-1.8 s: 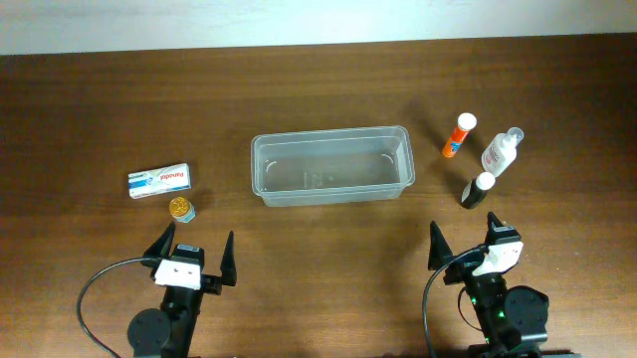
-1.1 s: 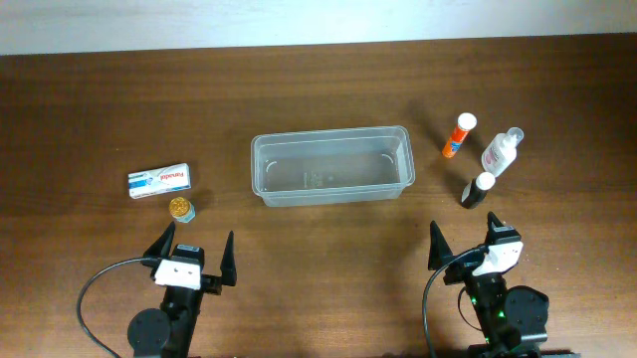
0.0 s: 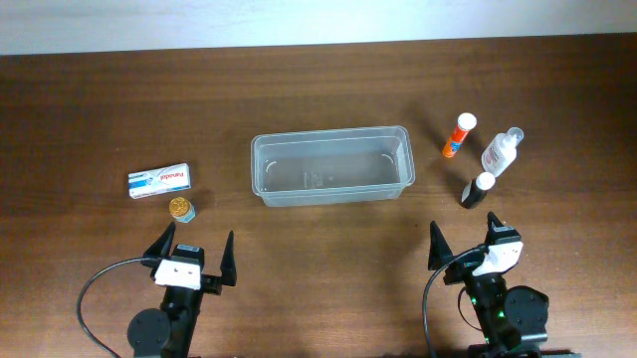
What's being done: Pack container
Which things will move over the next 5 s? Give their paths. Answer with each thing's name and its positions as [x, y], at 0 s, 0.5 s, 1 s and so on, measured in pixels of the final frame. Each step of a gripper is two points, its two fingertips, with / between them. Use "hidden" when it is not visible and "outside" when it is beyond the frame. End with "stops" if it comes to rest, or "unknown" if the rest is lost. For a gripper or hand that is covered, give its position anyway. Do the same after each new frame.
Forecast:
white spray bottle with clear cap: [501, 152] [501, 152] [501, 152] [501, 152] [501, 152] [501, 152] [501, 152] [501, 152] [503, 151] [515, 137] [535, 109]
robot's right gripper: [434, 223]/[483, 216] [439, 216]/[490, 210] [477, 167]/[537, 170] [537, 111]/[601, 129] [507, 139]/[561, 145] [494, 140]/[539, 142] [488, 144]/[527, 143] [493, 149]/[526, 150] [497, 150]/[513, 150] [500, 149]/[510, 149] [530, 104]/[542, 105]

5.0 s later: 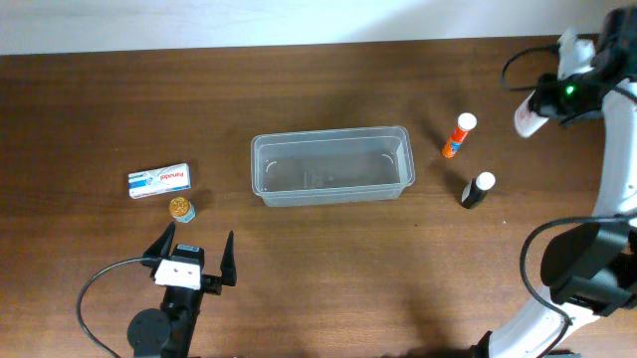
white spray bottle with clear cap: [535, 109] [471, 92] [421, 114] [397, 140] [397, 142] [394, 145] stops
robot's right gripper: [530, 104]/[542, 105] [478, 75]/[490, 75] [401, 109]/[412, 108] [390, 132]/[401, 131] [389, 140]/[399, 139] [380, 146]/[390, 145] [382, 142]/[392, 142] [376, 145]/[396, 144] [371, 139]/[406, 137] [408, 111]/[460, 115] [480, 135]/[533, 152]

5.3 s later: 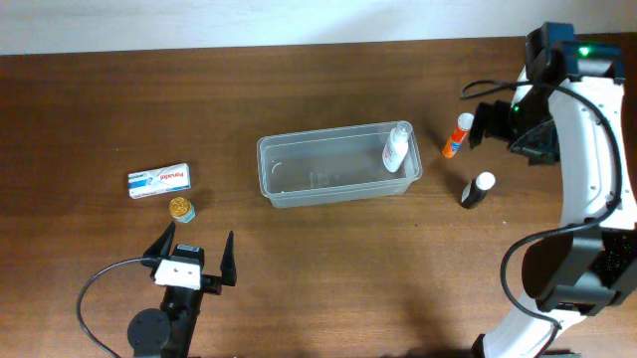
dark bottle with white cap: [478, 190] [478, 190] [478, 190] [475, 191] [484, 184] [456, 152] [418, 160] [407, 166] stops
robot's right gripper: [471, 146]/[521, 162] [456, 175]/[499, 186] [457, 182]/[488, 188] [467, 185]/[478, 187] [478, 173]/[491, 175] [453, 143]/[467, 143] [401, 148]/[413, 147] [395, 150]/[407, 148] [394, 148]/[406, 146] [395, 158]/[406, 156] [395, 162]/[406, 160]

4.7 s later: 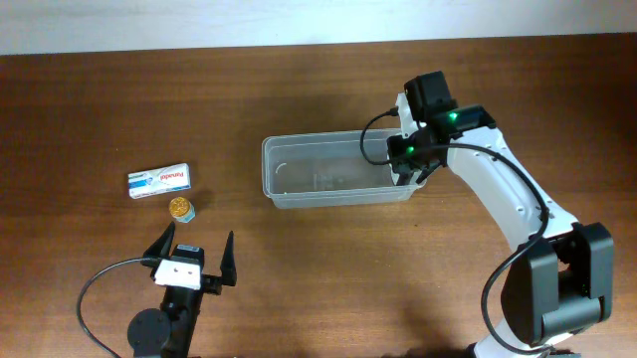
orange tube with white cap: hidden [459, 135] [459, 135] [459, 135] [459, 135] [459, 135] [459, 135] [459, 136] [468, 124] [451, 105] [405, 112]
robot's right gripper: [396, 160]/[407, 158] [392, 163]/[408, 161] [391, 164]/[410, 160] [402, 132]/[426, 127] [464, 109]/[493, 111] [465, 105]/[492, 107] [453, 119]/[478, 120] [457, 124]/[468, 125] [462, 121]/[473, 121] [453, 75]/[465, 74] [390, 92]/[402, 89]

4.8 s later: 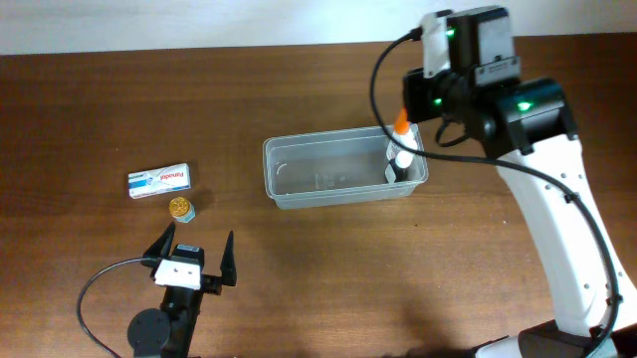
orange tube with white cap: [409, 107] [398, 120] [386, 132] [383, 135] stops
robot's right gripper: [403, 86]/[415, 83] [381, 103]/[392, 100] [374, 114]/[385, 110] [372, 118]/[382, 115] [373, 120]/[382, 117] [373, 128]/[386, 123] [371, 127]/[387, 121] [371, 105]/[397, 96] [431, 70]/[487, 64] [522, 69]/[583, 78] [529, 70]/[590, 79]

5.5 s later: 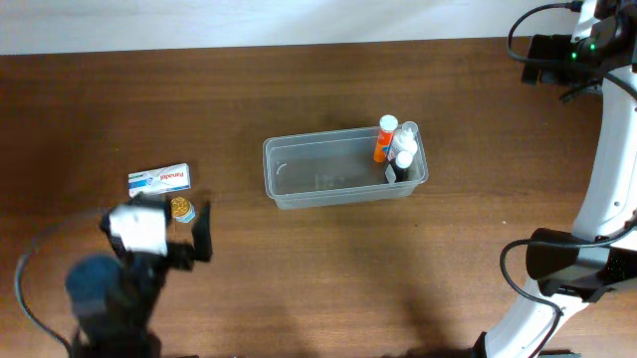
robot's left gripper: [146, 199]/[207, 207] [166, 197]/[212, 195] [178, 199]/[217, 195] [168, 201]/[207, 196] [161, 204]/[201, 199] [154, 205]/[196, 199] [158, 211]/[199, 206] [168, 214]/[194, 210] [174, 213]/[191, 211] [176, 189]/[195, 188] [260, 128]/[277, 138]

